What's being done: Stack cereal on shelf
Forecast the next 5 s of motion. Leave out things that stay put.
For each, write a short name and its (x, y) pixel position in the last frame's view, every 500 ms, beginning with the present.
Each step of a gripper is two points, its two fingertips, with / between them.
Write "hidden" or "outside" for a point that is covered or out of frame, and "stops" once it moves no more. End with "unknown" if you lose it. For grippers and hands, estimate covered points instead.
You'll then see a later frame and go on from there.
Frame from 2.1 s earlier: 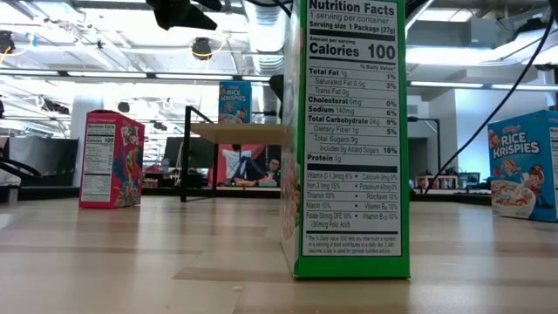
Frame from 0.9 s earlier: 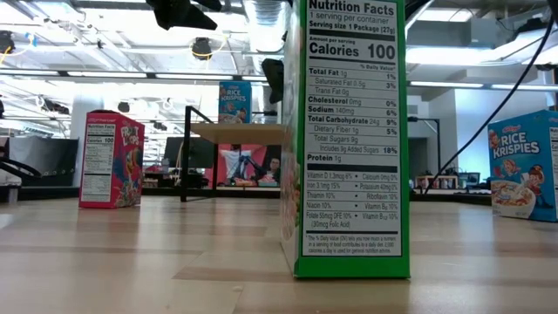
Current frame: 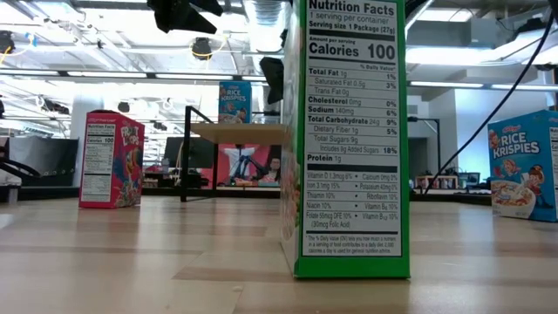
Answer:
robot's left gripper: (215, 29)/(220, 14) (215, 29)/(220, 14) (215, 29)/(220, 14) (215, 30)/(220, 14) (215, 30)/(220, 14) (214, 33)/(219, 17) (213, 34)/(218, 17) (213, 35)/(218, 17) (211, 37)/(217, 20) stops
robot's right gripper: (268, 108)/(287, 108) (275, 114)/(293, 112) (271, 107)/(290, 107) (273, 108)/(292, 108) (269, 84)/(288, 85) (300, 17)/(316, 27) (323, 15)/(332, 34) (332, 17)/(350, 48) (330, 51)/(354, 81) (350, 86)/(381, 106) (344, 93)/(379, 111)

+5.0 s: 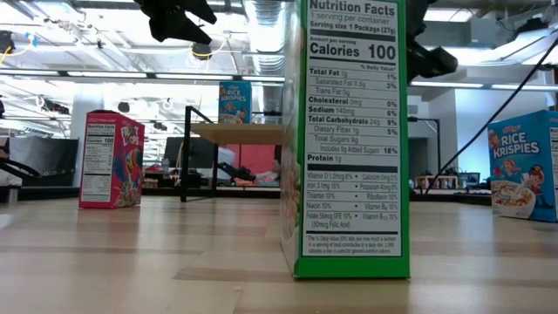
red Froot Loops cereal box: hidden hidden hidden hidden hidden hidden hidden (399, 181) (405, 199) stops
robot's right gripper: (344, 93)/(379, 111) (332, 104)/(369, 121) (344, 97)/(381, 113) (344, 103)/(382, 118) (340, 121)/(379, 134) (353, 125)/(389, 135) (362, 127)/(383, 133) (358, 110)/(372, 116) (361, 101)/(371, 106) (381, 97)/(387, 103) (396, 93)/(392, 109)

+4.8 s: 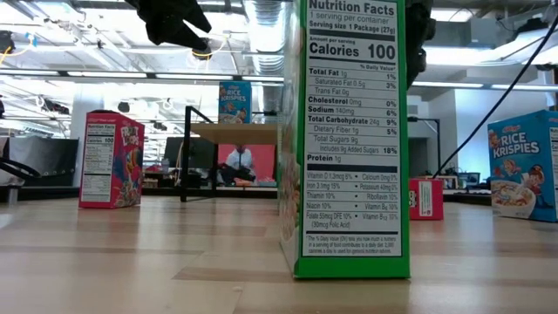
robot's right gripper: (389, 96)/(391, 107) (410, 117)/(390, 128) (402, 124)/(384, 134) (406, 117)/(380, 134) (384, 104)/(361, 129) (389, 136)/(367, 145) (386, 171)/(363, 172) (377, 174)/(357, 172) (384, 183)/(363, 181) (383, 183)/(369, 181) (384, 182)/(377, 182)

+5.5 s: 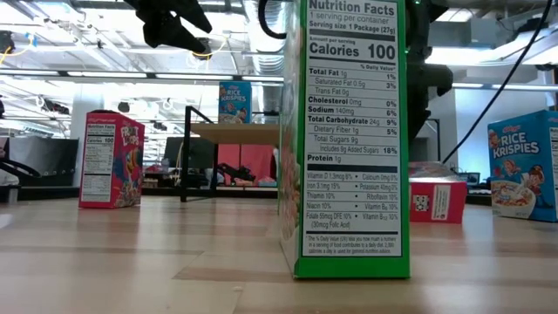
red Froot Loops cereal box: (417, 192) (428, 190) (412, 151) hidden (382, 77) hidden hidden hidden hidden hidden hidden
robot's right gripper: (391, 177)/(388, 177) (399, 172)/(399, 172) (389, 135)/(389, 135) (368, 73)/(368, 73) (376, 52)/(376, 52) (394, 65)/(395, 65) (385, 80)/(385, 80) (367, 92)/(367, 92) (363, 95)/(366, 95) (354, 95)/(362, 94) (348, 93)/(364, 90)

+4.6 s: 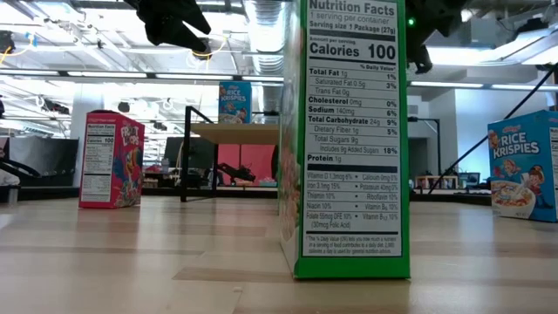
robot's right gripper: (351, 91)/(360, 90) (347, 92)/(365, 88) (355, 70)/(373, 68) (347, 61)/(363, 64) (330, 92)/(347, 92) (328, 97)/(344, 97) (336, 101)/(350, 100) (348, 107)/(360, 103) (335, 89)/(348, 88) (312, 52)/(323, 57) (302, 13)/(313, 19)

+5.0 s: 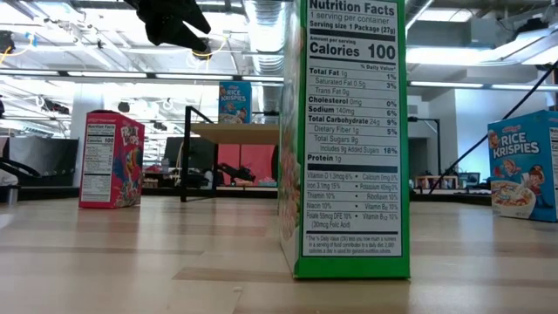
robot's right gripper: (302, 13)/(313, 19) (306, 31)/(318, 39) (299, 65)/(312, 72) (301, 98)/(315, 102) (318, 111)/(332, 113) (324, 114)/(338, 115) (322, 113)/(336, 114) (299, 86)/(312, 88) (322, 64)/(333, 64) (361, 64)/(375, 69) (405, 46)/(416, 58)

